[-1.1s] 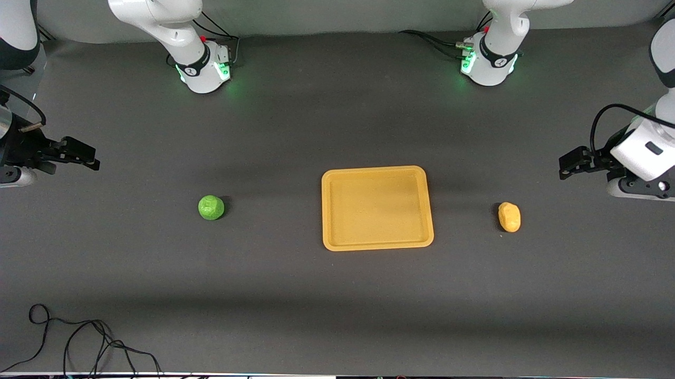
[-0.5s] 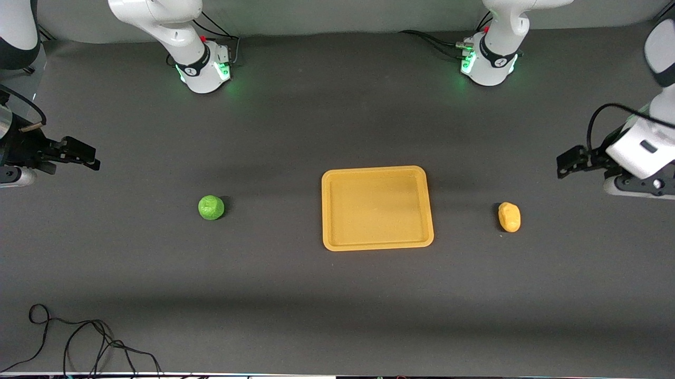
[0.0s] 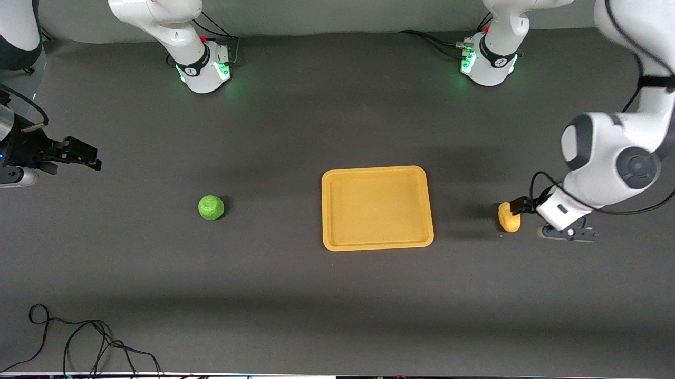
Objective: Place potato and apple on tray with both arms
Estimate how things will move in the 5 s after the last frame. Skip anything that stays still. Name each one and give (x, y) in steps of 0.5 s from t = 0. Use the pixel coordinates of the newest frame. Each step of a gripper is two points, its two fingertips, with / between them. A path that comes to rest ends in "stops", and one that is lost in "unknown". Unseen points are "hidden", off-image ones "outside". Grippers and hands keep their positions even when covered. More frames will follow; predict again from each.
green apple: (211, 207) (211, 207) (211, 207) (211, 207) (211, 207) (211, 207) (191, 200) (170, 192) (148, 183) (257, 185) hidden
yellow potato: (509, 217) (509, 217) (489, 213) (462, 209) hidden hidden hidden hidden (415, 205) stops
robot's left gripper: (515, 211)/(548, 213) (493, 215)/(521, 217) (502, 216)/(519, 216) (457, 209)/(476, 209) (398, 200)/(415, 200) (402, 206)/(418, 205) (403, 208)/(427, 207) (432, 221)/(463, 218) (510, 204)/(549, 203) (541, 184)/(582, 181) (562, 175)/(606, 173)
robot's right gripper: (58, 170)/(98, 167) (74, 177)/(114, 172) (129, 186)/(165, 181) (152, 190)/(186, 186) (179, 199)/(208, 196) (192, 210)/(218, 208) (200, 215)/(219, 214) (178, 209)/(200, 207) (141, 189)/(167, 186) (242, 191)/(269, 192) (348, 178)/(372, 181)

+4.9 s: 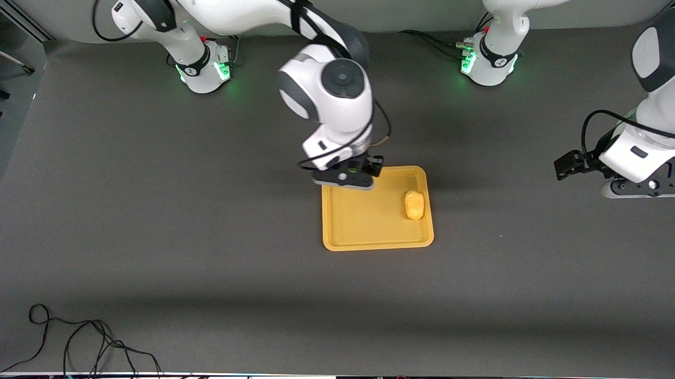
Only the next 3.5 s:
robot's left gripper: (560, 176)/(603, 174) (570, 173)/(613, 172) (570, 172)/(613, 171) (573, 170)/(616, 169) (576, 172)/(619, 172) stops
robot's right gripper: (340, 176)/(365, 180) (363, 200)/(383, 202) (361, 208)/(380, 210) (358, 208)/(387, 211) (312, 177)/(349, 185) (172, 173)/(215, 176) (75, 168)/(118, 168) (40, 168)/(83, 167)

